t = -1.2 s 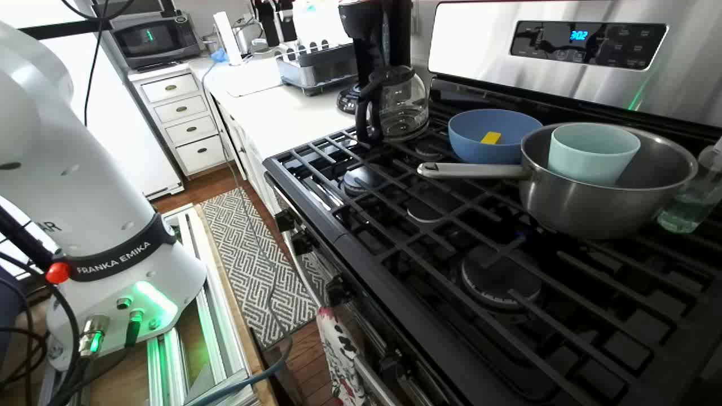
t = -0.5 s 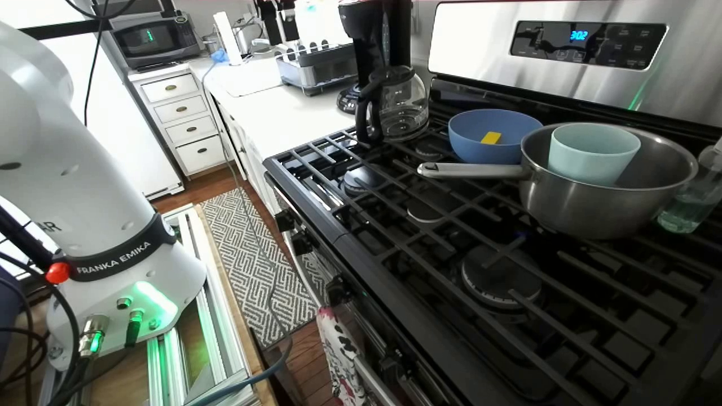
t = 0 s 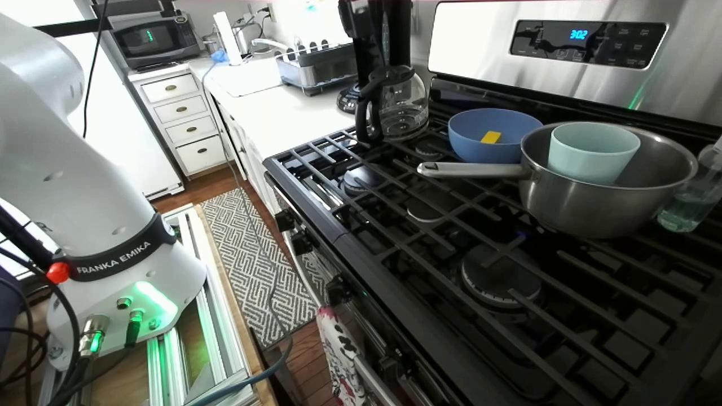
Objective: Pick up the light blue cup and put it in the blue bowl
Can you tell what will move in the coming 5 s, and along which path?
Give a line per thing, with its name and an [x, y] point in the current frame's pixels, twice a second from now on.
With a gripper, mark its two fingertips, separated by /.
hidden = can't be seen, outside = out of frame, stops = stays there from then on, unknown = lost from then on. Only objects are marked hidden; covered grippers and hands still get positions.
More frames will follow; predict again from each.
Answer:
light blue cup: [587, 168] [587, 168] [587, 168] [587, 168] [587, 168] [587, 168] [587, 168] [588, 168] [598, 164] [607, 123] [562, 94]
gripper: [367, 36]/[356, 30] [477, 35]/[448, 35] [502, 46]/[470, 42] [566, 85]/[514, 74] [585, 135]/[525, 117] [586, 124]/[523, 109] [573, 133]/[513, 121] [570, 141]/[539, 133] [572, 136]/[569, 135] [584, 107]/[580, 107] [530, 32]/[527, 33]

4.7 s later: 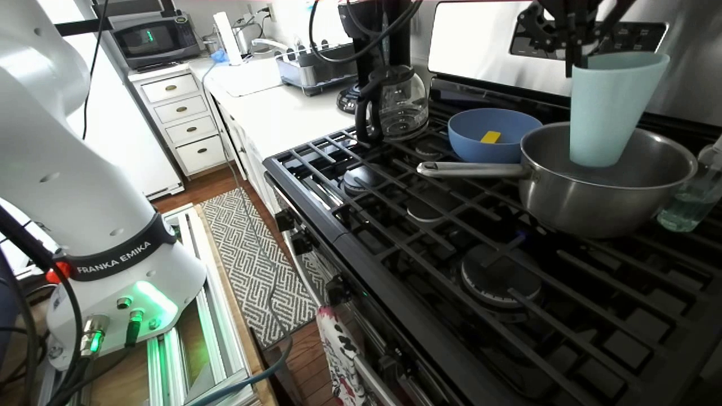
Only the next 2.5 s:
light blue cup: [610, 105] [538, 89] [493, 89] [492, 105] stops
gripper: [579, 76]/[576, 76] [504, 31]/[501, 32] [468, 76]/[466, 76] [473, 85]/[469, 85] [483, 96]/[457, 99] [495, 88]/[451, 92]

